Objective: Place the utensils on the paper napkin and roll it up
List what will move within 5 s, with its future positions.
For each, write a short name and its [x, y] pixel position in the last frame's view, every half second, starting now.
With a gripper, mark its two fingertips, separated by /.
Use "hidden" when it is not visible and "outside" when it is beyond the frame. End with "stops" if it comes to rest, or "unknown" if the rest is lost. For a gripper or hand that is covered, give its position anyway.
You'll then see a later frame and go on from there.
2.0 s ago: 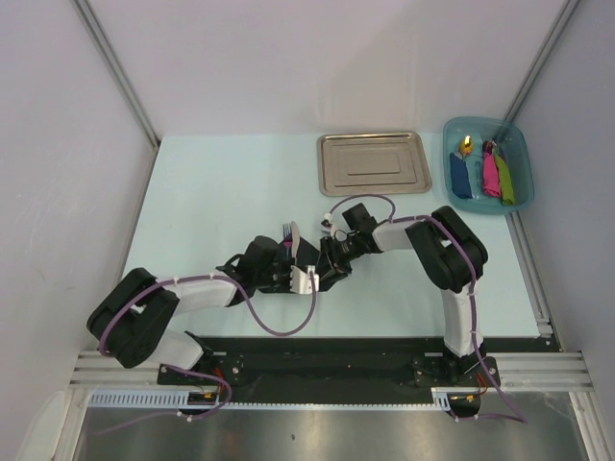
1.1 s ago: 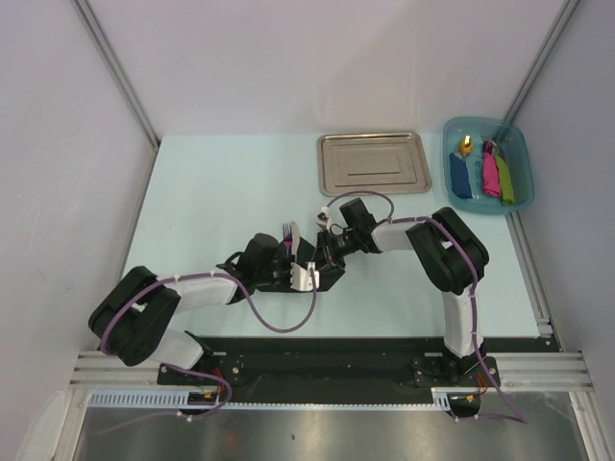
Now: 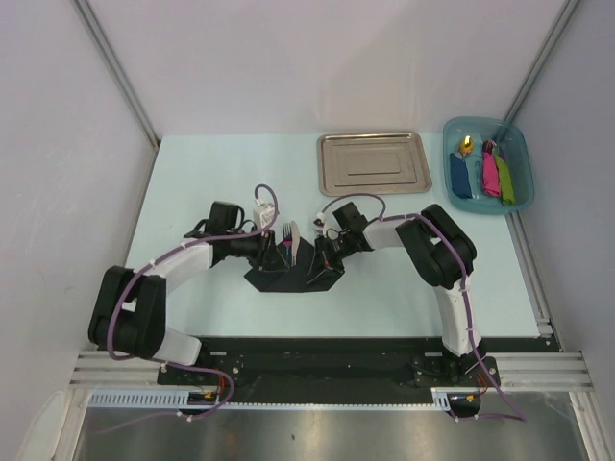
robot's left gripper: [286, 264]/[289, 267] [286, 278]/[287, 278] [284, 281]/[285, 281] [282, 280]/[286, 280] [243, 268]/[256, 264] [252, 273]/[263, 268] [268, 268]/[279, 263] [274, 258]/[283, 254] [261, 264]/[268, 259] [260, 278]/[267, 272] [259, 278]/[266, 271]

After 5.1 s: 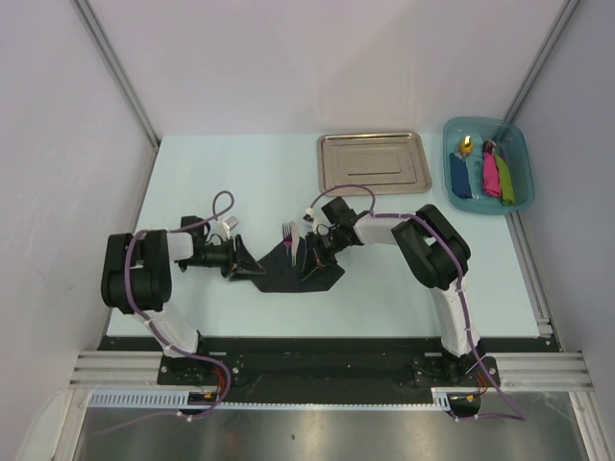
robot's left gripper: [259, 276]/[265, 271] [266, 273]/[266, 272] [276, 270]/[276, 270] [274, 269]/[275, 268] [268, 270]/[270, 268] [257, 264]/[263, 263] [256, 249]/[263, 250] [278, 262]/[280, 262] [280, 265]/[282, 265] [283, 274]/[285, 274] [287, 275]/[289, 274]

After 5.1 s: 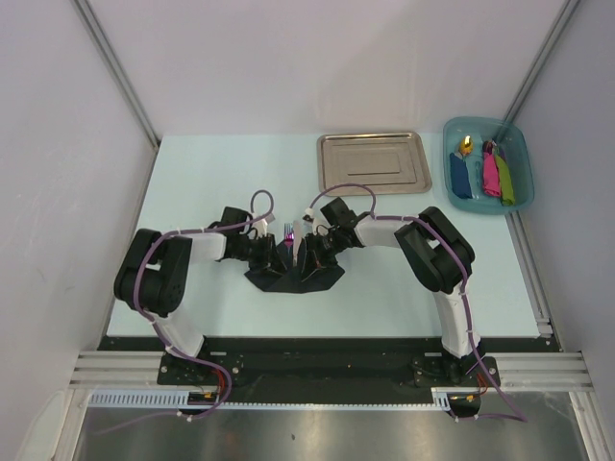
robot's left gripper: [287, 274]/[289, 274] [278, 270]/[281, 270] [286, 283]/[288, 283] [286, 284]/[287, 284] [284, 282]/[287, 281] [283, 281]/[284, 281] [282, 281]/[285, 280] [240, 264]/[253, 260] [250, 280]/[261, 275] [267, 270]/[277, 266] [273, 265]/[281, 262]

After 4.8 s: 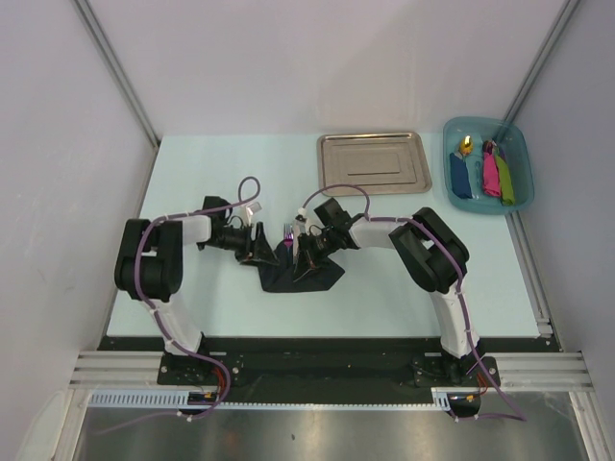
robot's left gripper: [270, 265]/[279, 262] [266, 269]/[273, 265] [264, 275]/[267, 272] [275, 271]/[275, 271] [291, 269]/[291, 269] [299, 269]/[299, 269] [297, 274]/[297, 274] [299, 274]/[299, 274] [304, 273]/[304, 273] [304, 275]/[311, 268] [305, 275]/[312, 266]
robot's right gripper: [294, 279]/[295, 279] [294, 278]/[295, 278] [294, 278]/[295, 278] [294, 278]/[295, 278] [294, 278]/[295, 278] [294, 277]/[295, 277] [300, 269]/[302, 269] [306, 271]/[306, 271] [308, 276]/[309, 276] [311, 270]/[317, 271] [310, 260]/[319, 264]

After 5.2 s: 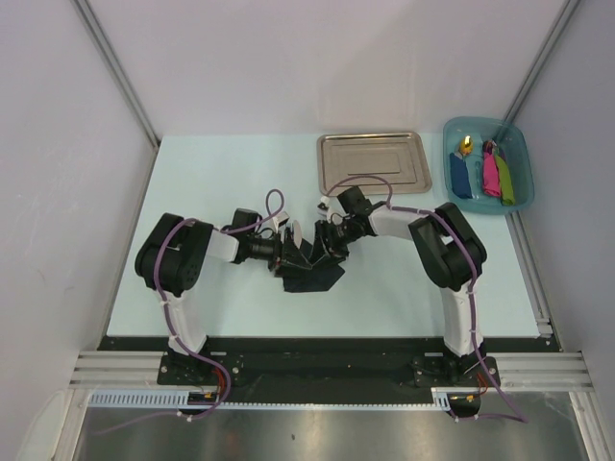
robot's left gripper: [305, 275]/[311, 267] [305, 274]/[311, 267] [302, 264]/[307, 260] [294, 281]/[296, 280] [293, 290]/[294, 289] [295, 270]/[297, 269] [295, 278]/[296, 278] [295, 278]/[296, 278] [294, 275]/[296, 274] [303, 259]/[303, 259] [301, 262]/[301, 262]
robot's right gripper: [308, 265]/[316, 268] [313, 271]/[318, 272] [317, 273]/[317, 273] [317, 274]/[317, 274] [317, 274]/[317, 274] [318, 274]/[318, 274] [316, 273]/[318, 273] [306, 258]/[313, 258] [306, 269]/[306, 269] stops

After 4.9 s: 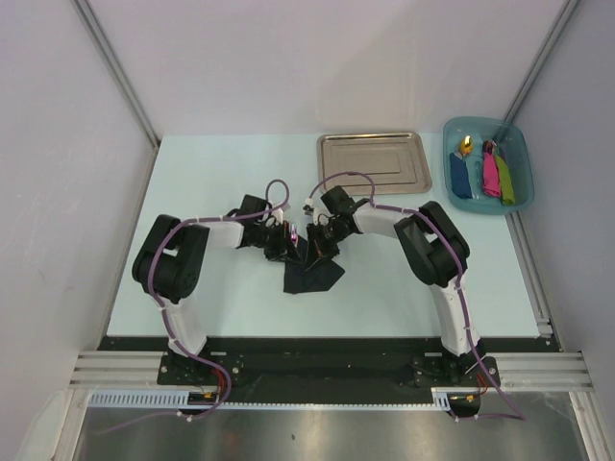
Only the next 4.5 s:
robot's left gripper: [301, 262]/[301, 261] [301, 262]/[301, 262] [301, 262]/[301, 262] [299, 263]/[300, 262] [295, 280]/[295, 280] stops
robot's right gripper: [306, 269]/[306, 269] [303, 260]/[306, 260] [298, 277]/[299, 277] [299, 279]/[300, 279] [300, 278]/[300, 278] [300, 278]/[300, 278] [300, 278]/[300, 278] [313, 258]/[325, 260] [329, 265]/[345, 269] [315, 267]/[324, 275]

